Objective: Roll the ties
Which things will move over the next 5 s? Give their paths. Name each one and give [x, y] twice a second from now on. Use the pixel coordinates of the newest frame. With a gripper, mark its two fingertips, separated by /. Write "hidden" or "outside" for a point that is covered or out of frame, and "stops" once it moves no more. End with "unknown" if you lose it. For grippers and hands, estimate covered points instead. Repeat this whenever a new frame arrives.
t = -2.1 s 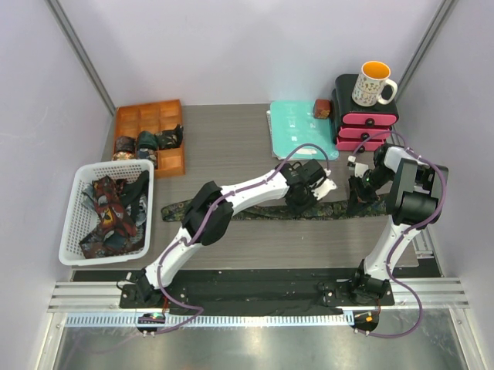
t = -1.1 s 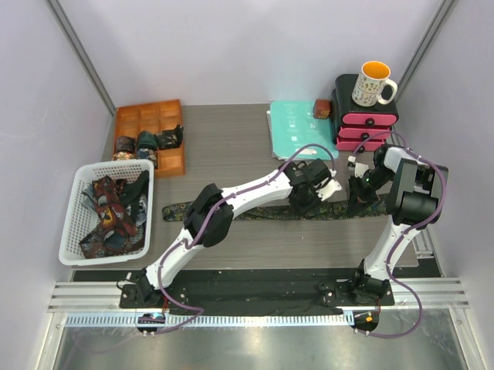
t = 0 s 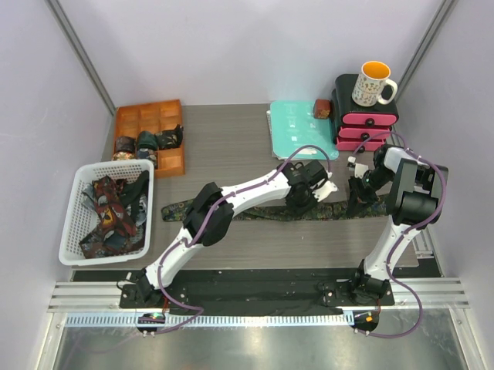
robot's left gripper: [299, 218]/[299, 218] [307, 210]/[307, 211] [306, 216]/[306, 217] [309, 214]/[310, 215] [307, 212]/[308, 214] [308, 213]/[309, 215] [309, 213]/[310, 215] [308, 212]/[311, 216] [291, 199]/[301, 215] [266, 189]/[271, 209] [241, 193]/[244, 213]
robot's right gripper: [349, 214]/[350, 214] [349, 214]/[350, 214] [349, 214]/[350, 214] [347, 214]/[349, 214] [344, 205]/[350, 206] [340, 206]/[345, 208] [341, 207]/[344, 208] [341, 208]/[342, 209] [343, 207]/[343, 207] [355, 203]/[355, 203] [359, 205]/[359, 205]

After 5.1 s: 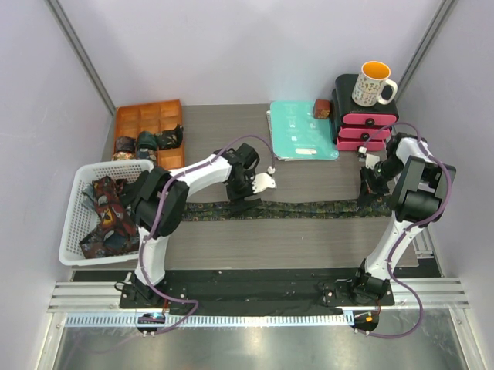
dark green patterned tie: [292, 210] [294, 210] [296, 210] [298, 211] [300, 211] [301, 210] [301, 210] [303, 211] [308, 213] stops
robot's left gripper: [238, 194]/[241, 214] [233, 202]/[235, 218] [231, 207]/[232, 218] [234, 204]/[236, 221] [243, 207]/[244, 213] [217, 184]/[225, 202] [175, 198]/[185, 216] [176, 199]/[184, 217] [187, 199]/[193, 218] [196, 196]/[200, 215] [196, 198]/[200, 216]
robot's right gripper: [359, 205]/[359, 205] [362, 203]/[362, 203] [364, 205]/[364, 205] [364, 207]/[364, 207] [363, 207]/[366, 207] [352, 180]/[365, 174] [276, 207]/[281, 194] [280, 210]/[282, 203] [287, 219]/[291, 205] [259, 220]/[262, 202] [255, 219]/[257, 204]

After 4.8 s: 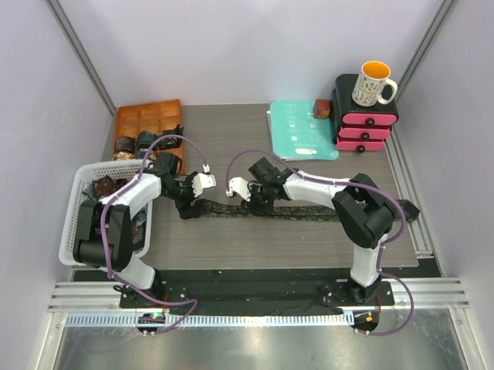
robot's left gripper: [196, 198]/[200, 216] [196, 201]/[199, 216] [197, 203]/[199, 213] [202, 205]/[203, 211] [220, 210]/[220, 216] [220, 210]/[220, 215] [220, 209]/[221, 214] [218, 205]/[220, 221] [216, 196]/[214, 220] [222, 208]/[220, 221] [220, 210]/[219, 217]
robot's right gripper: [256, 215]/[257, 207] [257, 222]/[260, 205] [249, 207]/[253, 204] [248, 213]/[251, 212] [244, 211]/[247, 210] [230, 205]/[235, 206] [224, 208]/[230, 210] [223, 209]/[223, 209] stops

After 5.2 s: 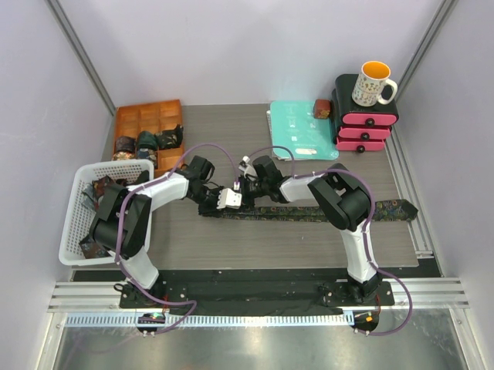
robot's left gripper: [220, 210]/[219, 217] [221, 210]/[220, 216] [210, 196]/[209, 211] [211, 204]/[210, 213] [219, 205]/[219, 211] [227, 209]/[227, 214] [229, 206]/[229, 211] [229, 205]/[229, 210] [229, 205]/[229, 210] [215, 191]/[217, 207] [222, 199]/[221, 212]
robot's right gripper: [222, 209]/[223, 209] [229, 210]/[229, 210] [231, 210]/[231, 211] [231, 210]/[231, 210] [231, 210]/[231, 210] [231, 210]/[231, 210] [233, 205]/[235, 206] [232, 202]/[236, 204] [231, 206]/[232, 206] stops

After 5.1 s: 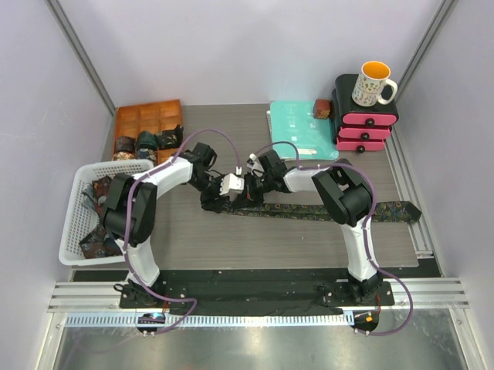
robot's left gripper: [222, 200]/[221, 212] [220, 205]/[219, 210] [221, 203]/[220, 212] [230, 200]/[229, 206] [236, 201]/[236, 208] [235, 205]/[235, 211] [235, 205]/[235, 211] [235, 205]/[235, 212] [235, 202]/[234, 216] [231, 198]/[231, 216] [243, 197]/[242, 215]
robot's right gripper: [234, 207]/[234, 207] [234, 207]/[234, 207] [236, 207]/[236, 207] [236, 207]/[237, 207] [237, 207]/[237, 207] [238, 205]/[240, 206] [243, 197]/[247, 200] [238, 202]/[242, 204] [246, 205]/[247, 205] stops

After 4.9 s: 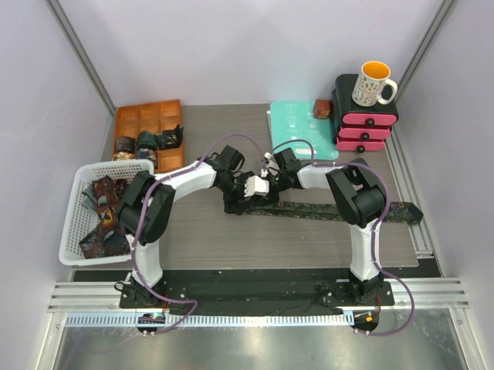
robot's left gripper: [243, 195]/[242, 214] [242, 203]/[242, 210] [240, 202]/[240, 213] [236, 197]/[236, 213] [239, 203]/[239, 210] [251, 201]/[252, 207] [247, 204]/[247, 209] [247, 204]/[247, 210] [246, 204]/[246, 210] [246, 201]/[246, 213] [239, 193]/[241, 211]
robot's right gripper: [249, 206]/[249, 206] [249, 205]/[249, 205] [251, 205]/[251, 205] [251, 206]/[251, 206] [251, 206]/[251, 206] [251, 206]/[251, 206] [252, 204]/[253, 205] [253, 194]/[258, 198] [248, 203]/[253, 206] [253, 204]/[253, 204] [260, 205]/[260, 205]

